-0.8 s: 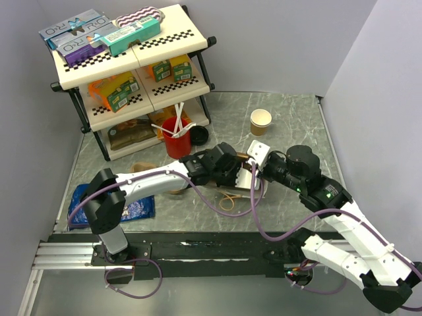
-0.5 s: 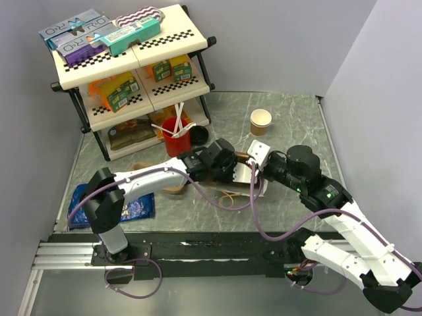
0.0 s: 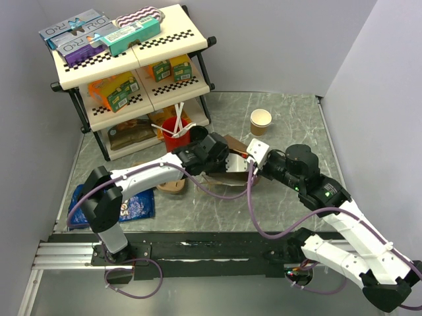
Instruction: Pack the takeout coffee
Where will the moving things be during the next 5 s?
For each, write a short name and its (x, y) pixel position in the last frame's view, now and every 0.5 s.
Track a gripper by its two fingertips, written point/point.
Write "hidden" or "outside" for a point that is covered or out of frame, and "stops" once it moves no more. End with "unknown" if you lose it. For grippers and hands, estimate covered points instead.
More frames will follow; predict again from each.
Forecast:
brown paper bag: (231, 165) (231, 161) (231, 157) (231, 156) (232, 156) (235, 158) (239, 161) (240, 161) (241, 159) (240, 157) (243, 152)
robot's left gripper: (219, 162)/(219, 162) (216, 156)/(216, 156) (222, 152)/(222, 152) (224, 154)/(224, 154) (220, 146)/(225, 162) (222, 142)/(229, 159) (220, 144)/(227, 160) (225, 148)/(233, 167) (232, 140)/(241, 162) (236, 128)/(246, 150) (231, 107)/(244, 128)
robot's right gripper: (253, 157)/(253, 157) (253, 156)/(253, 156) (254, 155)/(254, 155) (253, 153)/(253, 153) (251, 156)/(251, 156) (251, 154)/(251, 154) (250, 163)/(250, 163) (252, 163)/(252, 163) (256, 154)/(256, 154) (259, 144)/(259, 144) (256, 147)/(268, 135)

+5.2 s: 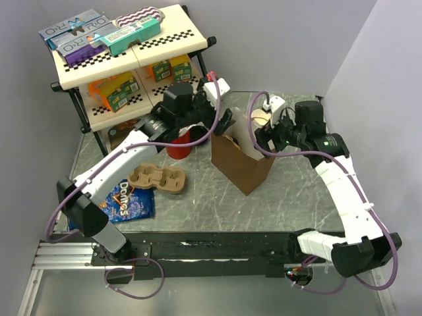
white wrapped straw: hidden (166, 131) (166, 131) (166, 131) (166, 131) (165, 127) (162, 117) (167, 106) (193, 109) (224, 129) (235, 142)
robot's left gripper: (220, 100)/(235, 121) (181, 89)/(201, 108) (154, 88)/(176, 105) (155, 105)/(170, 116) (151, 120)/(164, 128) (157, 126)/(160, 128) (155, 122)/(155, 122) (142, 104)/(142, 104) (159, 110)/(159, 110) (205, 125)/(205, 125) (214, 82)/(224, 111)
robot's right gripper: (255, 146)/(271, 131) (258, 131)/(277, 113) (256, 133)/(274, 116) (268, 127)/(291, 109) (267, 129)/(289, 112) (268, 130)/(290, 113) (268, 129)/(290, 111) (267, 127)/(290, 110) (272, 122)/(296, 106) (277, 121)/(302, 106) (277, 123)/(303, 107)

